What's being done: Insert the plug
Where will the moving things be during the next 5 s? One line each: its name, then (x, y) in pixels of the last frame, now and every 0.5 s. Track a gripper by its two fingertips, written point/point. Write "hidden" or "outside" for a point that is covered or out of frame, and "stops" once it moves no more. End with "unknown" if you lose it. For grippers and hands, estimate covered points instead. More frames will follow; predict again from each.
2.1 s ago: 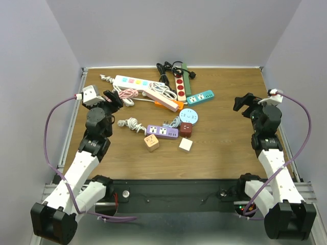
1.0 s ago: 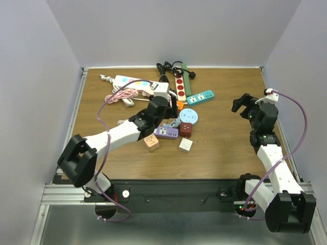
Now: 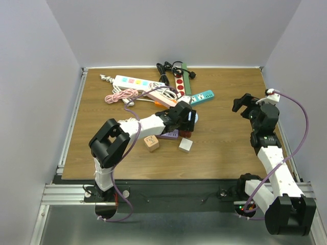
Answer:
dark red cube plug adapter: (186, 129) (186, 129) (190, 111) (193, 98) (194, 98) (193, 99) (193, 98) (193, 97) (199, 98) (202, 105) (205, 106)
robot's left gripper: (179, 124)/(193, 127) (182, 129)/(192, 132) (183, 111)/(191, 110) (195, 104)/(195, 98) (195, 103)/(193, 94) (194, 105)/(191, 95) (193, 104)/(191, 93) (189, 106)/(187, 94) (177, 99)/(183, 93) (174, 110)/(186, 110) (172, 115)/(185, 115)
robot's right gripper: (236, 99)/(253, 104) (236, 99)/(252, 104) (218, 100)/(231, 96) (193, 101)/(202, 85) (191, 103)/(200, 86) (188, 103)/(195, 90) (187, 101)/(193, 90) (189, 101)/(197, 91) (192, 99)/(202, 91) (200, 104)/(209, 100) (199, 108)/(208, 104)

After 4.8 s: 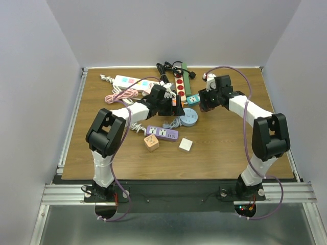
dark red cube plug adapter: (206, 105) (203, 106) (197, 112) (194, 116) (191, 122) (189, 126) (188, 126) (188, 126) stops
round light blue power socket: (189, 117) (189, 117) (183, 122) (179, 125) stops
robot's left gripper: (172, 114)/(185, 114) (174, 114)/(185, 114) (177, 115)/(186, 115) (179, 116)/(186, 118) (170, 110)/(179, 112) (169, 115)/(177, 117) (170, 117)/(177, 119) stops
robot's right gripper: (200, 106)/(210, 102) (198, 108)/(207, 104) (190, 112)/(199, 108) (188, 120)/(197, 115) (183, 124)/(191, 118) (183, 129)/(190, 123) (182, 128)/(190, 122) (181, 129)/(189, 123) stops

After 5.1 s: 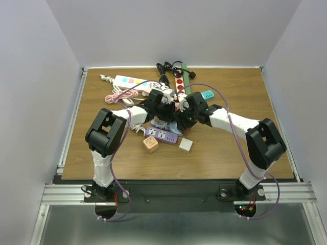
dark red cube plug adapter: (185, 127) (183, 128) hidden hidden hidden hidden hidden hidden (173, 126) (179, 126) (182, 127)
round light blue power socket: (178, 127) (177, 127) (174, 128) (170, 129) (166, 129) (162, 129) (158, 129) (158, 128) (170, 125) (176, 125) (179, 126)
purple power strip: (161, 135) (161, 135) (160, 137) (159, 139) (158, 140) (156, 142) stops
tan cube plug adapter: (151, 144) (151, 144) (150, 145) (149, 146) (148, 147) (147, 149) stops
robot's left gripper: (172, 118)/(177, 119) (171, 117)/(176, 118) (171, 116)/(175, 117) (172, 116)/(175, 117) (171, 119)/(174, 119) (171, 119)/(173, 119) (170, 118)/(171, 119) (165, 114)/(172, 114) (160, 105)/(168, 105) (161, 111)/(169, 111) (157, 109)/(166, 108)
robot's right gripper: (179, 128)/(187, 122) (176, 129)/(185, 124) (173, 130)/(182, 125) (171, 132)/(181, 129) (163, 134)/(173, 131) (158, 134)/(169, 132) (156, 134)/(166, 132) (155, 133)/(166, 131) (170, 125)/(181, 124) (175, 124)/(186, 123) (178, 130)/(195, 127)

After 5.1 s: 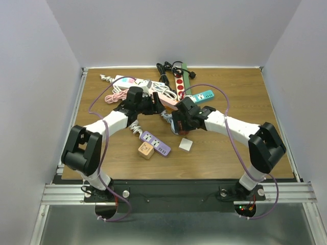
dark red cube plug adapter: (183, 128) (184, 127) (183, 128) (181, 130) (183, 128) hidden (184, 123) (184, 123) (184, 124) (180, 128) (168, 134)
round light blue power socket: (179, 126) (181, 126) (181, 126) (180, 127) (181, 126) (181, 124) (180, 122) (180, 122) (180, 122) (179, 126) (174, 134)
robot's left gripper: (156, 109)/(165, 108) (166, 118)/(177, 117) (174, 123)/(186, 123) (175, 125)/(187, 125) (179, 126)/(192, 128) (179, 124)/(192, 126) (166, 129)/(179, 133) (157, 115)/(170, 114) (159, 118)/(170, 116) (166, 117)/(176, 116) (178, 116)/(188, 116)
robot's right gripper: (179, 128)/(195, 125) (191, 115)/(209, 116) (192, 125)/(208, 126) (187, 131)/(202, 132) (196, 124)/(212, 127) (200, 120)/(216, 123) (191, 108)/(207, 110) (187, 107)/(201, 107) (186, 110)/(200, 111) (181, 119)/(194, 117) (183, 129)/(197, 128)

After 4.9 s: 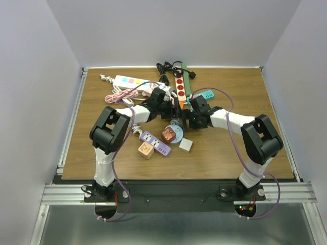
tan cube plug adapter: (146, 150) (146, 150) (146, 150) (146, 150) (146, 150) (147, 150) (150, 153) (155, 146) (173, 109) (180, 98) (177, 99)
robot's left gripper: (175, 116)/(185, 116) (190, 118)/(198, 119) (171, 92)/(182, 92) (147, 122)/(162, 123) (140, 137)/(155, 138) (141, 145)/(156, 147) (144, 151)/(156, 153) (152, 145)/(164, 146) (168, 104)/(175, 103) (180, 96)/(178, 94) (179, 100)/(174, 96)
robot's right gripper: (182, 129)/(195, 128) (191, 126)/(207, 126) (180, 125)/(195, 120) (181, 117)/(198, 113) (186, 112)/(203, 109) (185, 112)/(202, 109) (186, 112)/(203, 110) (188, 110)/(205, 107) (187, 105)/(201, 93) (182, 105)/(193, 89) (182, 107)/(191, 88)

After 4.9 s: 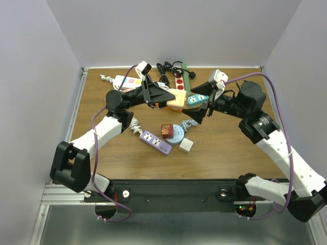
robot's left gripper: (179, 100)/(175, 96) (179, 100)/(175, 95) (179, 102)/(174, 96) (176, 102)/(171, 94) (160, 97)/(165, 92) (155, 115)/(166, 112) (162, 127)/(170, 126) (162, 130)/(170, 129) (163, 130)/(170, 130) (165, 128)/(172, 128) (166, 124)/(173, 124)
robot's right gripper: (182, 107)/(191, 88) (180, 106)/(187, 85) (174, 105)/(178, 91) (175, 99)/(182, 86) (176, 106)/(184, 96) (179, 126)/(185, 117) (180, 133)/(186, 124) (179, 135)/(185, 125) (179, 134)/(185, 125) (181, 136)/(186, 127) (182, 134)/(188, 124)

